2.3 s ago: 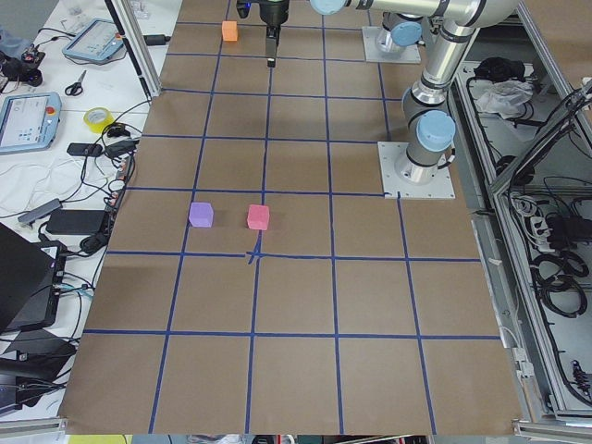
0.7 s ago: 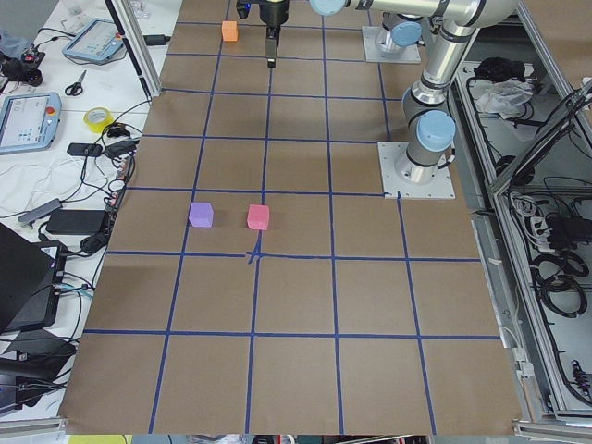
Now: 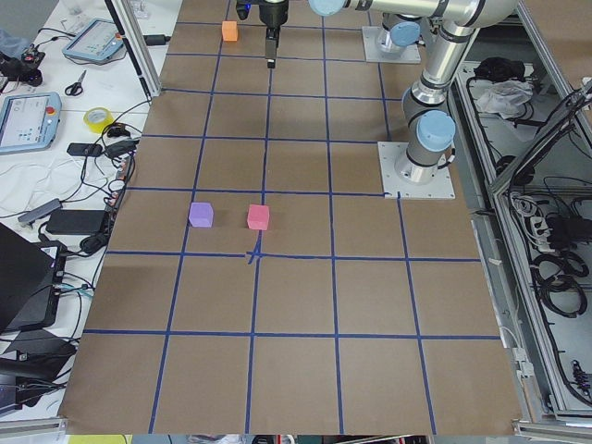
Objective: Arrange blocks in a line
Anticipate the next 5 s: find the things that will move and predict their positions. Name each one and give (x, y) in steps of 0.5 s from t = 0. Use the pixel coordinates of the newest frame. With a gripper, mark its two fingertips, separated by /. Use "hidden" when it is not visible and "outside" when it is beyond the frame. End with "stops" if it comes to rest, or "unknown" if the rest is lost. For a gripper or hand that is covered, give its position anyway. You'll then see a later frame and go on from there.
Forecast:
orange block: (229, 31) (229, 31) (229, 31) (229, 31) (229, 31) (229, 30) (228, 29) (227, 27) (227, 44) (228, 64) (229, 83)
left gripper: outside outside outside outside (234, 31)/(235, 22) (232, 30)/(233, 22) (229, 30)/(230, 22) (227, 30)/(228, 22) (227, 47)/(228, 39) (228, 67)/(229, 59) (229, 86)/(230, 78)

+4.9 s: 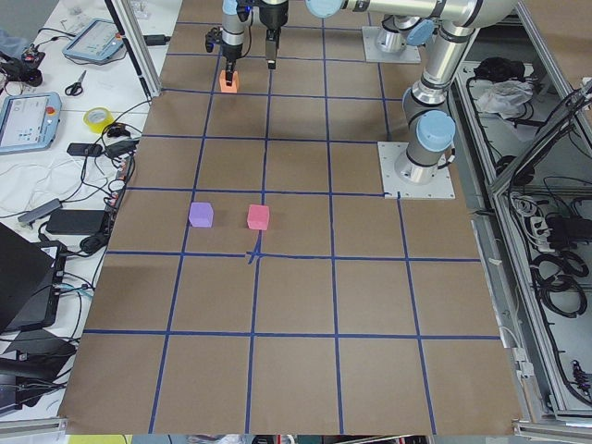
orange block: (228, 82) (232, 90) (234, 94) (234, 95) (234, 95) (234, 95) (234, 95) (234, 96) (234, 97) (230, 102) (224, 108)
left gripper: (228, 85)/(229, 77) (231, 93)/(232, 85) (232, 98)/(233, 89) (233, 91)/(234, 81) (234, 62)/(235, 53) outside outside outside outside outside outside
right gripper: (272, 68)/(272, 57) (269, 69)/(270, 58) (265, 71)/(266, 60) (261, 76)/(262, 65) (256, 90)/(257, 79) (247, 93)/(248, 83) (238, 96)/(239, 86) (236, 100)/(237, 89) (234, 104)/(235, 93) (228, 109)/(230, 98) (222, 114)/(225, 104)

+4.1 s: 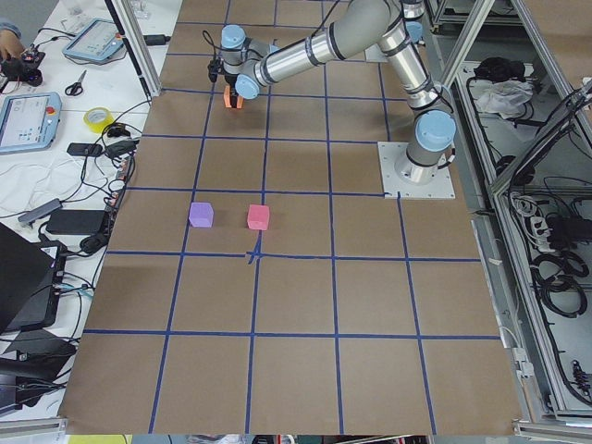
orange block: (234, 97) (228, 103) (223, 109) (220, 132) (220, 169) (219, 204) (224, 210) (228, 215) (228, 214) (229, 218) (230, 221)
right gripper: (233, 105)/(234, 93) (227, 110)/(229, 99) (220, 116)/(224, 105) (217, 138)/(221, 128) (216, 176)/(221, 164) (215, 211)/(220, 199) (220, 218)/(225, 205) (224, 223)/(230, 210) (226, 221)/(230, 209) (226, 226)/(231, 213) (227, 231)/(231, 217)

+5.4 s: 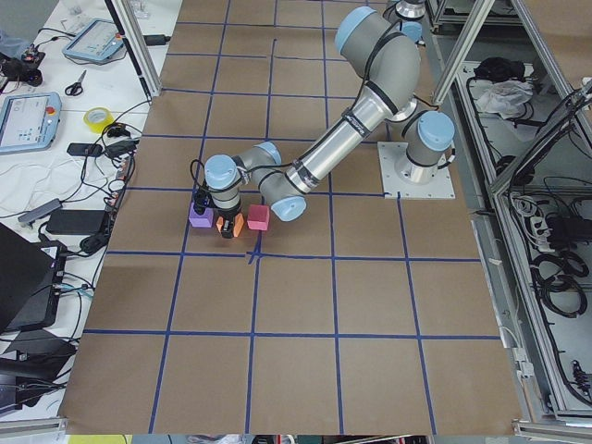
orange block: (230, 224) (231, 219) (231, 214) (232, 210) (231, 213) stops
right gripper: (228, 234)/(231, 220) (225, 228)/(231, 213) (223, 223)/(230, 208) (222, 219)/(230, 204) (223, 225)/(231, 207) (224, 227)/(231, 209) (224, 228)/(231, 210) (235, 188)/(242, 173) (246, 146)/(254, 132) (259, 101)/(266, 88) (268, 72)/(274, 60)

